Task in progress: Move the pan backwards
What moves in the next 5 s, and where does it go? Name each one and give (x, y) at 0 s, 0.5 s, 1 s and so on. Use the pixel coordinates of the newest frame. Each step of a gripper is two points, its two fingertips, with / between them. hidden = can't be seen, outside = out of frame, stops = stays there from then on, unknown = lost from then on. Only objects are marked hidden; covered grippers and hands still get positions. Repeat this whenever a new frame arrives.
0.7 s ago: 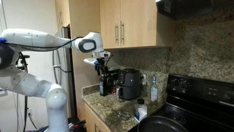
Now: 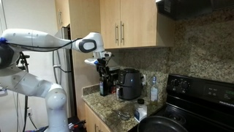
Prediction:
gripper: (108, 79)/(102, 77) (115, 88)/(110, 87) (115, 90)/(111, 88) (123, 97)/(115, 96) (126, 100)/(118, 98) (133, 127)/(121, 121) outside outside outside outside outside

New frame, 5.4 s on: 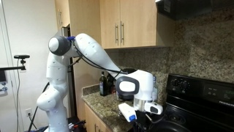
black frying pan: (167, 129) (169, 123) (171, 116) (171, 114) (173, 110) (171, 110) (167, 113) (170, 114) (175, 115) stops
gripper: outside outside (149, 114)/(149, 114) (150, 109)/(150, 109) (154, 107)/(154, 106) (154, 118)/(154, 118) (149, 123)/(149, 123) (151, 121)/(151, 121) (155, 124)/(155, 124) (158, 118)/(157, 118) (156, 122)/(156, 121)

